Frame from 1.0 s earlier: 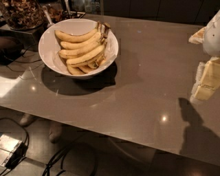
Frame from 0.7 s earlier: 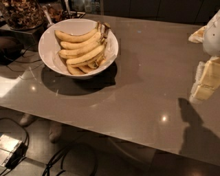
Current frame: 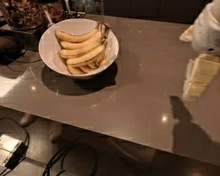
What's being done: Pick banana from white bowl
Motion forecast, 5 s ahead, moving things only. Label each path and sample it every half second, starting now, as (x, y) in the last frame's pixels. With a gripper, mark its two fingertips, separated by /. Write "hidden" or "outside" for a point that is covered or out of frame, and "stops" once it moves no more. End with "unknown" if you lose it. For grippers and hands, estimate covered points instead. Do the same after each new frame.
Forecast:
robot gripper: (188, 98)/(181, 38) (167, 90)/(156, 34) (150, 84)/(142, 31) (132, 77)/(125, 27) (120, 74)/(112, 27) (112, 72)/(104, 29) (107, 70)/(100, 30) (104, 68)/(97, 30) (101, 66)/(94, 30) (98, 66)/(91, 31) (96, 66)/(89, 32)

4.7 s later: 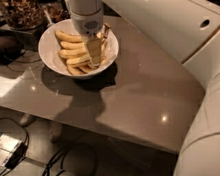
yellow banana: (88, 56) (88, 56) (88, 56) (88, 56) (88, 56) (88, 57) (88, 58) (89, 58) (91, 56) (94, 55) (97, 57)
robot gripper: (97, 65)/(90, 31) (95, 66)/(89, 33) (95, 67)/(88, 35) (95, 68)/(88, 37) (95, 70)/(88, 40) (95, 70)/(89, 44) (95, 69)/(89, 49) (95, 67)/(90, 52) (96, 66)/(93, 50) (98, 65)/(96, 49) (103, 68)/(98, 51)

